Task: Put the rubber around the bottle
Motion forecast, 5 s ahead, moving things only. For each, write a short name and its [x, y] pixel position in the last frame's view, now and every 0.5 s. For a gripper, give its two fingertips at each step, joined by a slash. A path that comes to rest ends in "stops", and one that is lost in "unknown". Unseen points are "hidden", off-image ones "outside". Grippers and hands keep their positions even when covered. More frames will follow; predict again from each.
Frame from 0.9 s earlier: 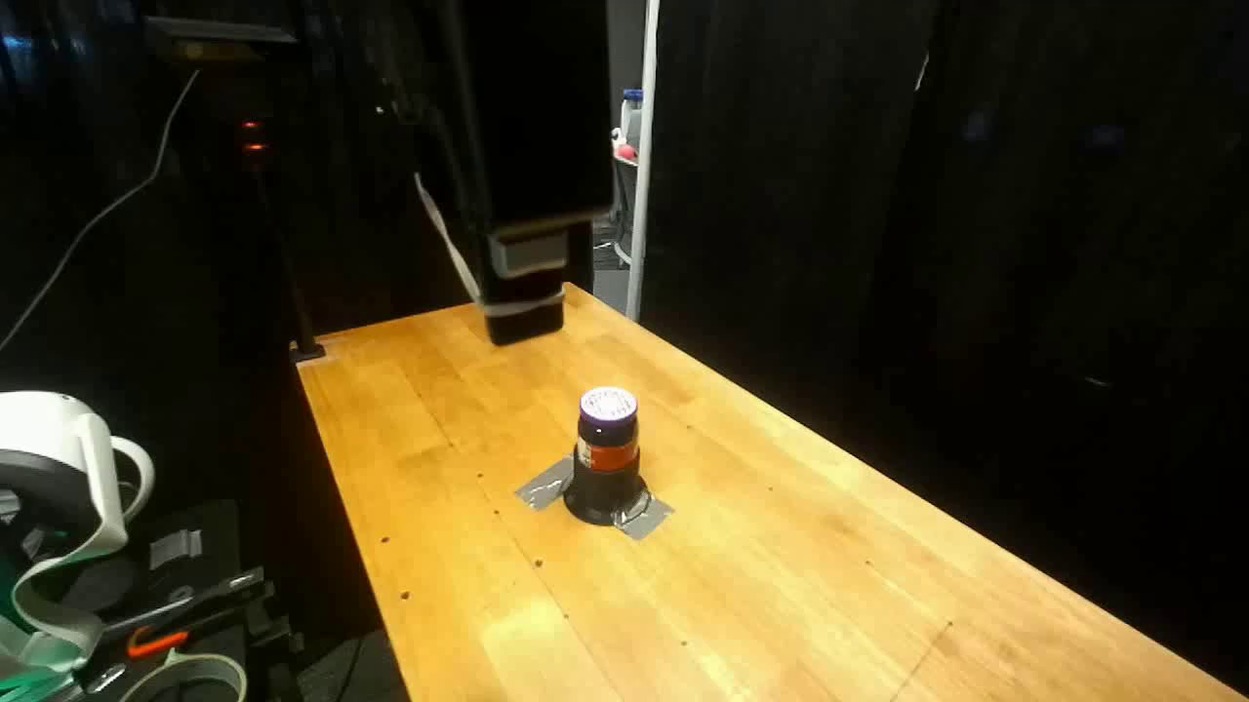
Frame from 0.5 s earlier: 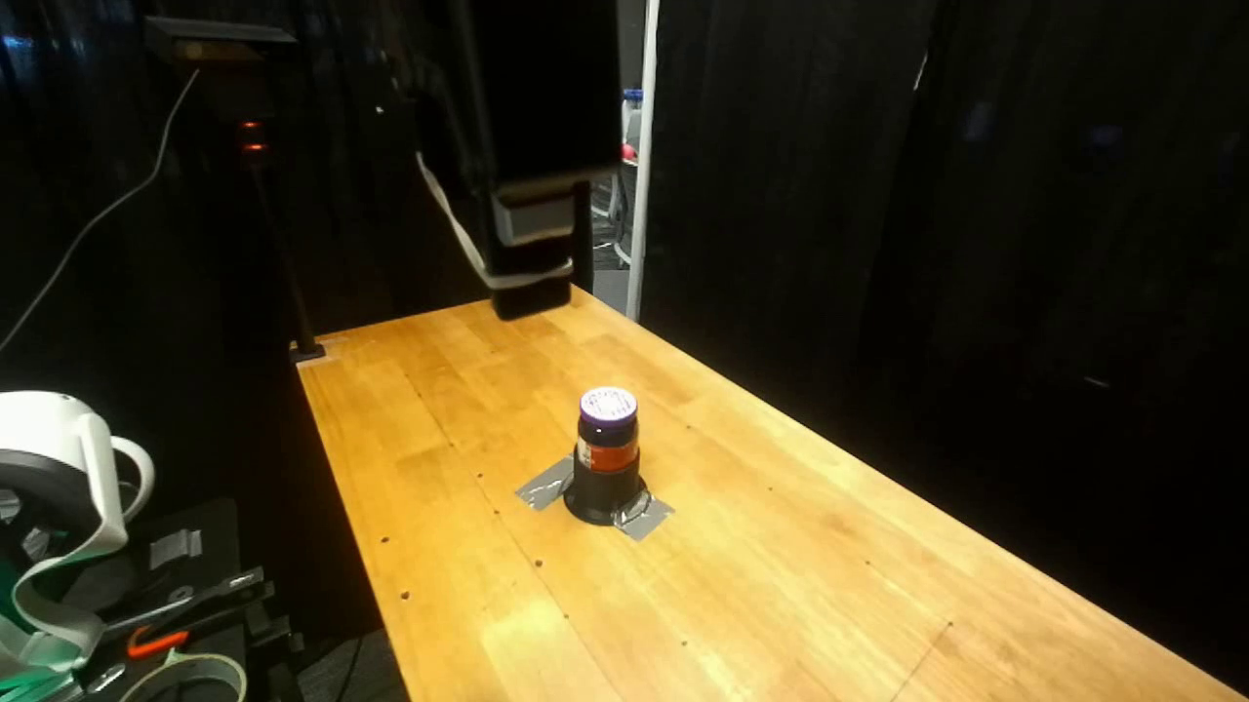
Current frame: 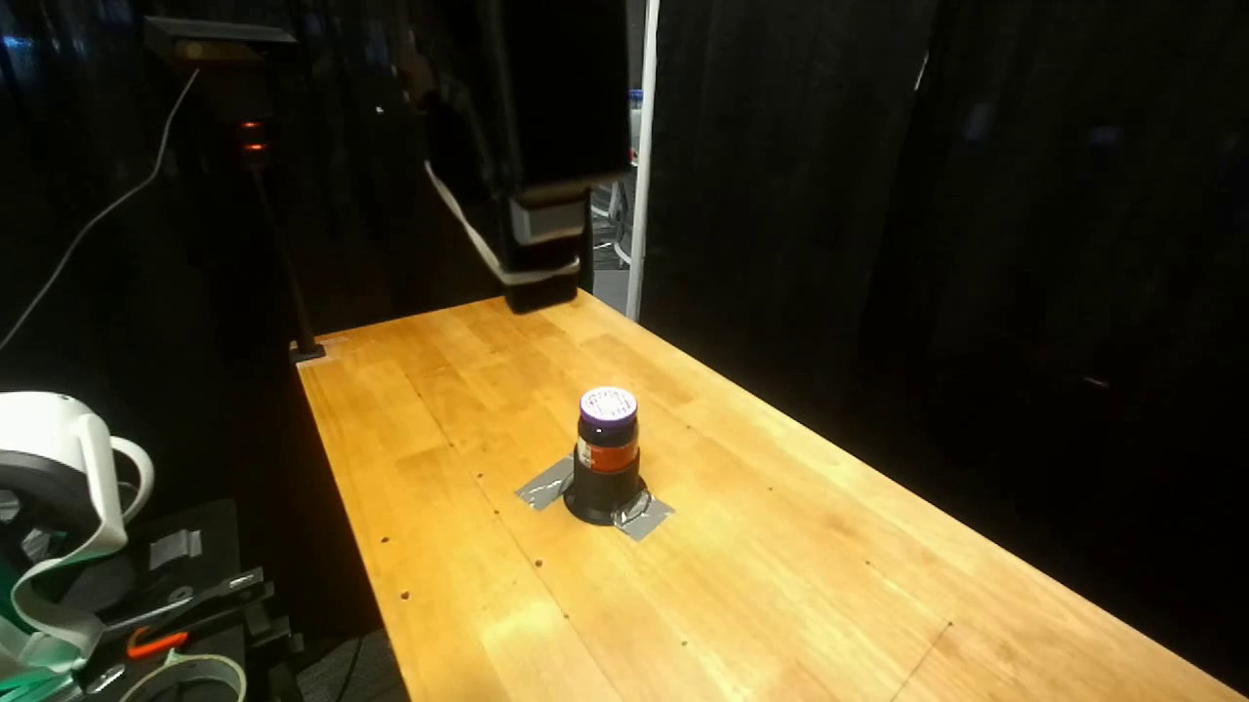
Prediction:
white rubber band: [500, 236] [617, 216] [624, 262] [624, 313] [624, 359] [621, 377] [618, 394] [611, 408] [604, 420] [603, 430] [605, 433]
gripper: [544, 311]/[469, 218] [661, 249]/[574, 218] [725, 310]/[651, 282] [677, 358]/[618, 330] [649, 385]/[600, 359] [658, 416]/[612, 391] [651, 429]/[606, 403] [630, 433]/[586, 404] [616, 447]/[574, 413] [603, 450]/[564, 418] [585, 455]/[569, 443]

